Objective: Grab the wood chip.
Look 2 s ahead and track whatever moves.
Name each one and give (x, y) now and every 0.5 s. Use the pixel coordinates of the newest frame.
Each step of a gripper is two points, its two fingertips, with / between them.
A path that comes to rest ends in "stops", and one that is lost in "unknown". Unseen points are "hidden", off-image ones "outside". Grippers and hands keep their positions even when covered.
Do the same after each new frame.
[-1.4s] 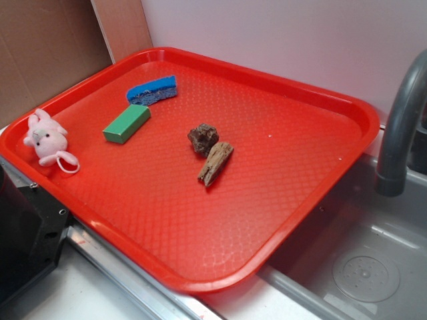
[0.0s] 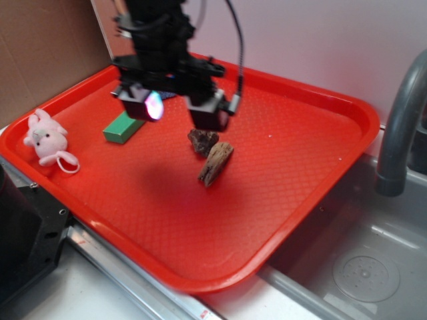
light brown wood chip: (216, 163) (216, 163) (215, 165) (214, 164) (207, 160)
dark brown rock: (204, 139) (213, 135) hidden (215, 135) hidden
robot's right gripper: (160, 124)/(213, 130) (210, 147)/(261, 155) (190, 182)/(238, 190) (203, 169)/(245, 182) (200, 170)/(225, 180)

